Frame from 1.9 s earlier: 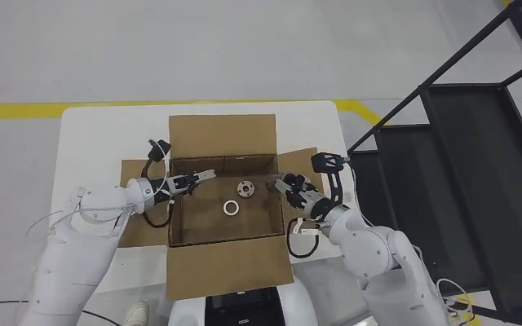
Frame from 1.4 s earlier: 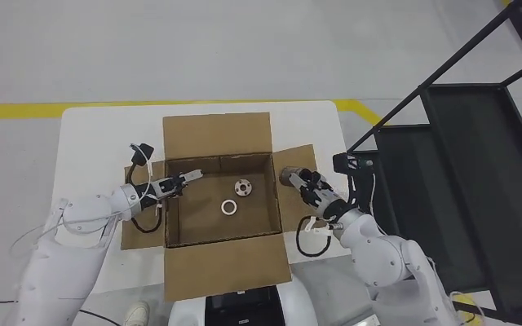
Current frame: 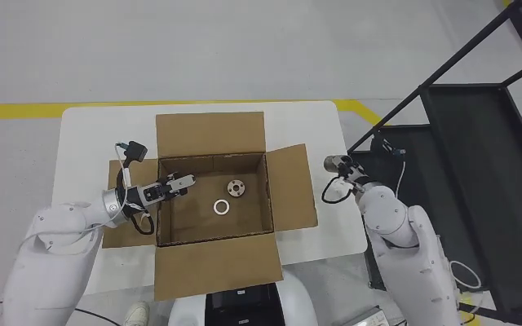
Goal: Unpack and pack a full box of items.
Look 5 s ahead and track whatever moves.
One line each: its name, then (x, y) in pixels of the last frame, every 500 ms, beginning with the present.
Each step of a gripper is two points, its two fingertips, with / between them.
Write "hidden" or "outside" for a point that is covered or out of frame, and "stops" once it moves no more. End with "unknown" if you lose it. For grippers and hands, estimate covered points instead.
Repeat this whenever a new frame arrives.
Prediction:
hollow metal cylinder: (334, 164) (330, 165) (325, 167) stops
robot's right gripper: (334, 158)/(346, 166) (326, 156)/(338, 164) (320, 158)/(332, 166) (319, 160)/(330, 168) (320, 149)/(349, 176) (319, 130)/(354, 155) (247, 154)/(299, 147) (203, 202)/(248, 183) (204, 203)/(247, 184) (204, 203)/(247, 184) (216, 199)/(255, 176)

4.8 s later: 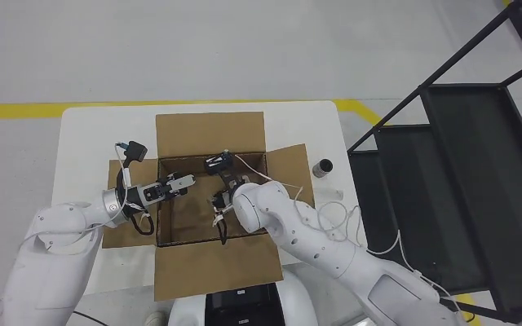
robot's left gripper: (189, 181)/(192, 179) (189, 181)/(192, 179) (189, 181)/(192, 179) (189, 181)/(192, 179) (129, 184)/(106, 183) (101, 188)/(67, 188) stops
robot's right gripper: (205, 203)/(247, 183) (211, 211)/(248, 188) (206, 191)/(249, 170) (206, 192)/(249, 170) (206, 192)/(249, 170) (206, 192)/(249, 171) (213, 191)/(253, 172) (216, 187)/(252, 174) (218, 190)/(249, 179) (225, 184)/(242, 179) (219, 183)/(236, 176)

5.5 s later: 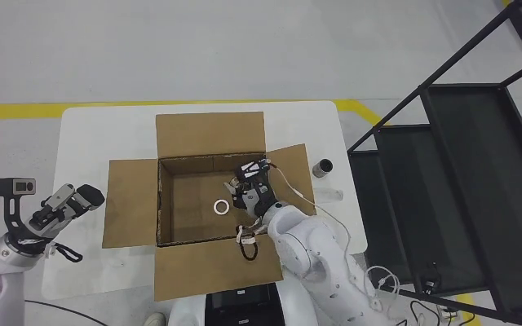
metal flange with holes: (237, 184) (289, 187) (330, 200) (337, 211) (330, 217) (328, 217) (333, 214) (334, 213) (334, 213) hidden hidden
robot's right gripper: (225, 184)/(244, 176) (278, 182)/(298, 177) (324, 197)/(341, 197) (329, 202)/(344, 207) (318, 210)/(332, 216) (323, 211)/(336, 218) (329, 203)/(341, 212) (329, 201)/(341, 210) (325, 201)/(356, 224) (329, 189)/(365, 210) (280, 180)/(330, 174)

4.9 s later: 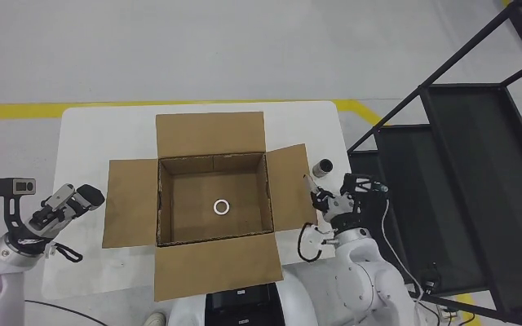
robot's right gripper: (301, 177)/(349, 181) (210, 209)/(258, 180) (200, 203)/(243, 185) (200, 203)/(243, 185) (200, 209)/(241, 188) (207, 212)/(245, 188) (211, 205)/(237, 189) (219, 205)/(233, 196) (217, 206)/(233, 197) (218, 210)/(235, 200) (223, 204)/(224, 204)

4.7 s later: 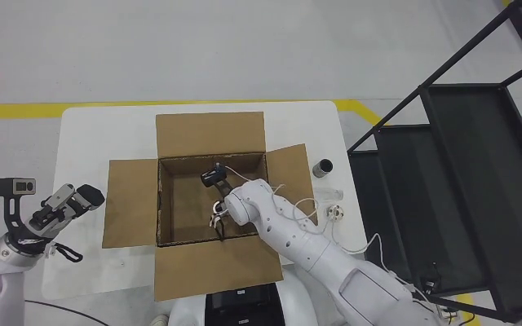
silver metal ring: (221, 207) (219, 205) (219, 193) (221, 193) (221, 193) (223, 193) (248, 191) (308, 190) (338, 204) (322, 227) (315, 233)
robot's right gripper: (218, 209)/(233, 200) (222, 203)/(223, 203) (221, 190)/(222, 190) (225, 189)/(226, 188) (225, 189)/(226, 188) (225, 189)/(226, 188) (247, 189)/(247, 189) (323, 179)/(324, 179) (340, 207)/(341, 207) (321, 229)/(322, 229) (319, 234)/(320, 235)

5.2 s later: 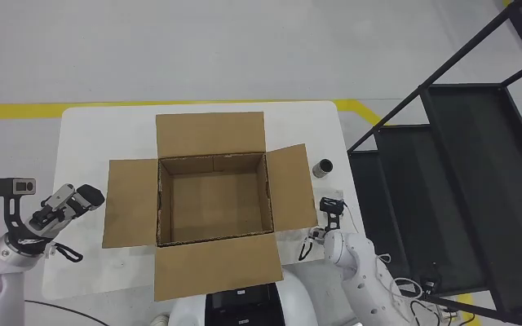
silver metal ring: (316, 232) (316, 231) (316, 231) (316, 231) (316, 231) (316, 231) (317, 229) (309, 217) (294, 200) (247, 199) (246, 188)
robot's right gripper: (320, 233)/(321, 233) (310, 225)/(340, 234) (319, 223)/(351, 234) (323, 229)/(329, 232) (316, 230)/(327, 234) (312, 232)/(324, 236) (316, 233)/(317, 234) (337, 213)/(337, 214) (321, 188)/(322, 188) (245, 198)/(246, 197) (226, 208)/(257, 192)

